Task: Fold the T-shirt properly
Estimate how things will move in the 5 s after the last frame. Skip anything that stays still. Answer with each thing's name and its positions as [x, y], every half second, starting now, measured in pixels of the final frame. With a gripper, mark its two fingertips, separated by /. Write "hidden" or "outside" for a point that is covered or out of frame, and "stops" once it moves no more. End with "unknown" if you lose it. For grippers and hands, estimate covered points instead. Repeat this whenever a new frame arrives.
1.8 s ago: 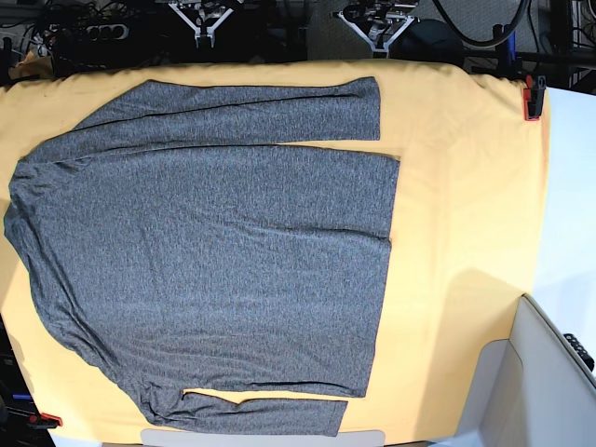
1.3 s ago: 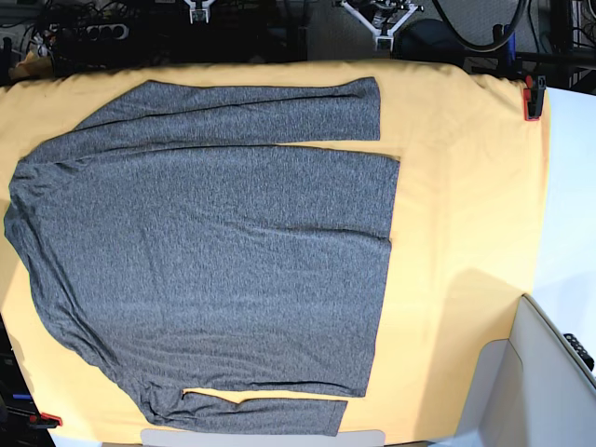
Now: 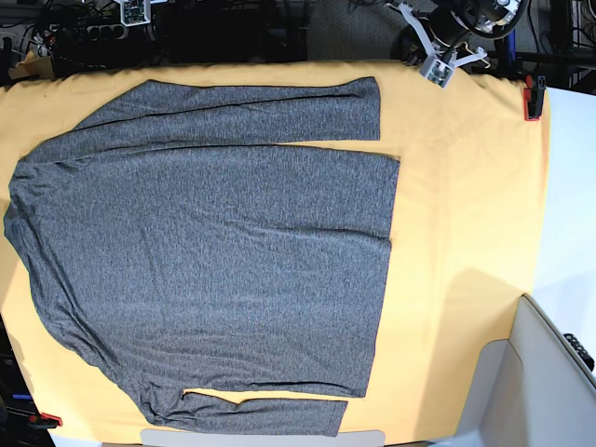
robot's left gripper: [411, 58]/[411, 58] [421, 75]/[410, 68] [435, 109]/[420, 99] [435, 113]/[421, 103] [437, 113]/[422, 103] [438, 117]/[424, 107] [437, 115]/[423, 106] [415, 110]/[401, 101] [397, 137]/[382, 129] [382, 129]/[368, 124] [378, 122]/[364, 118]
robot's right gripper: [159, 30]/[158, 30] [157, 63]/[151, 63] [113, 116]/[105, 113] [84, 95]/[82, 86] [80, 115]/[80, 104] [103, 138]/[103, 127] [107, 127]/[105, 116] [108, 120]/[107, 117] stops

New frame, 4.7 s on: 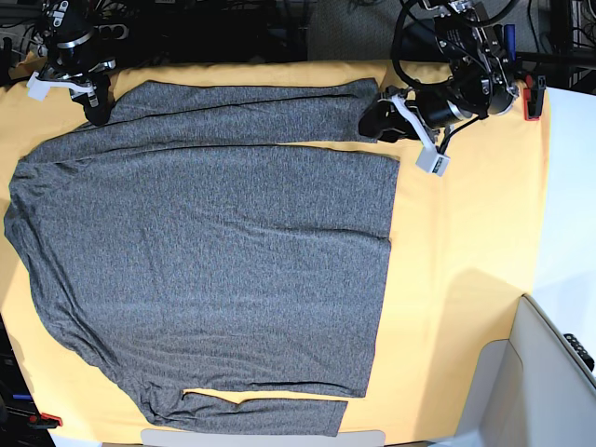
grey long-sleeved T-shirt: [214, 248] [214, 248] [214, 249] [215, 248] [216, 247] [213, 261] [212, 277] stops
robot's left gripper: [378, 130]/[364, 125] [379, 115]/[365, 110] [354, 103]/[344, 98] [368, 100]/[368, 100] [380, 111]/[379, 110] [385, 149]/[384, 149] [350, 199]/[349, 198] [360, 192]/[359, 191] [373, 199]/[360, 190] stops
robot's right gripper: [111, 120]/[110, 117] [111, 118]/[110, 115] [114, 119]/[112, 116] [121, 122]/[121, 122] [120, 114]/[120, 113] [113, 132]/[112, 132] [98, 216]/[98, 216] [116, 200]/[116, 200] [130, 190]/[110, 185] [55, 196]/[40, 181] [44, 175]/[38, 157]

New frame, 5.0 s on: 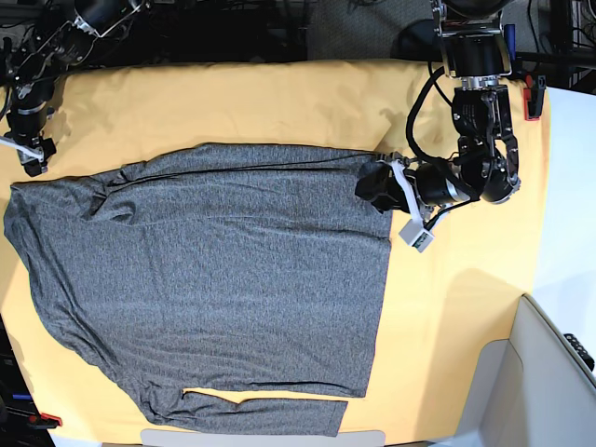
grey long-sleeved T-shirt: [211, 277] [211, 277] [211, 277] [211, 277] [211, 277] [211, 277] [212, 276] [211, 289] [211, 301] [211, 311] [211, 316]
robot's left gripper: [373, 198]/[360, 189] [373, 198]/[360, 189] [378, 198]/[365, 189] [420, 186]/[404, 179] [398, 171]/[381, 165] [375, 172]/[359, 164] [373, 164]/[372, 163] [377, 219]/[375, 218] [366, 248]/[365, 248] [397, 267]/[395, 267] [397, 266]/[396, 266]
robot's right gripper: [44, 175]/[38, 157] [46, 197]/[42, 179] [56, 206]/[55, 201] [59, 205]/[59, 204] [60, 201]/[60, 200] [60, 201]/[60, 199] [67, 189]/[67, 188] [66, 232]/[65, 231] [78, 244]/[77, 243] [61, 233]/[60, 231] [64, 238]/[63, 237]

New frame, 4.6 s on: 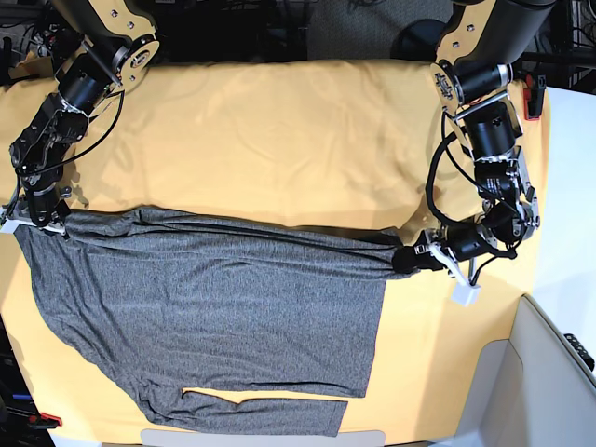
robot's left gripper: [397, 267]/[396, 267] [398, 276]/[397, 276] [384, 293]/[383, 293] [388, 274]/[377, 274] [397, 255]/[386, 256] [397, 253]/[385, 254] [396, 249]/[385, 250] [396, 249]/[384, 250] [405, 260]/[391, 261] [384, 267]/[368, 269] [385, 271]/[370, 275]
robot's right gripper: [62, 233]/[61, 232] [71, 248]/[70, 247] [82, 263]/[81, 262] [94, 271]/[79, 255] [47, 245]/[44, 225] [37, 229]/[33, 209] [24, 223]/[23, 203] [53, 260]/[50, 240] [58, 247]/[58, 246] stops

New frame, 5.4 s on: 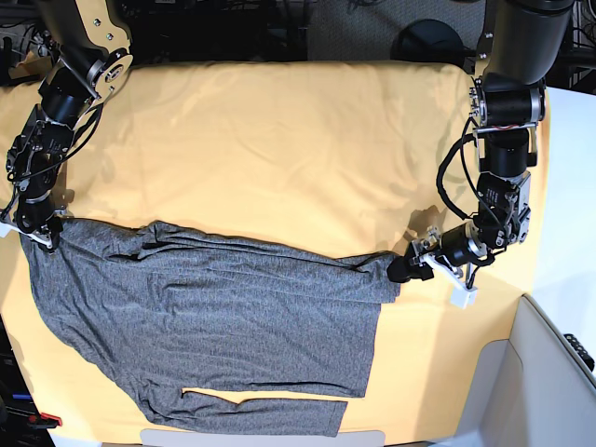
grey long-sleeved T-shirt: [209, 319] [208, 319] [208, 319] [217, 298] [228, 264] [227, 220] [226, 201] [225, 198] stops
robot's left gripper: [406, 268]/[390, 273] [370, 270]/[355, 274] [365, 268]/[363, 268] [399, 245]/[397, 245] [434, 198]/[432, 198] [451, 149]/[449, 149] [453, 128]/[451, 127] [455, 122]/[453, 122] [455, 122]/[453, 121] [458, 121]/[455, 120] [463, 123]/[453, 120]
robot's right gripper: [58, 246]/[58, 244] [59, 244]/[58, 243] [59, 244]/[58, 242] [52, 224]/[52, 222] [43, 196]/[42, 194] [29, 158]/[28, 157] [22, 135]/[21, 134] [36, 141]/[35, 140] [40, 135]/[39, 134] [46, 143]/[33, 132] [41, 138]/[27, 127]

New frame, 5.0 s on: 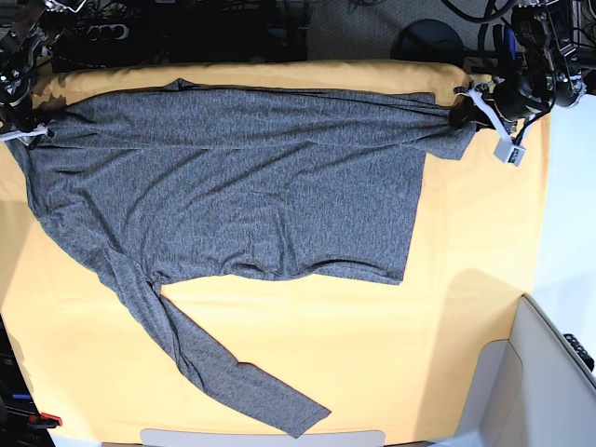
robot's left gripper: [463, 123]/[453, 120] [474, 124]/[464, 121] [483, 127]/[473, 123] [468, 127]/[452, 115] [470, 142]/[453, 129] [477, 155]/[459, 142] [475, 155]/[458, 141] [485, 244]/[468, 239] [425, 253]/[411, 252] [405, 267]/[390, 267] [410, 270]/[395, 269]
robot's right gripper: [41, 138]/[27, 127] [25, 125]/[12, 113] [24, 126]/[12, 113] [25, 128]/[12, 115] [20, 132]/[7, 119] [6, 159]/outside [65, 194]/[47, 184] [101, 271]/[85, 260] [81, 275]/[63, 269] [90, 261]/[71, 257] [94, 257]/[74, 253]

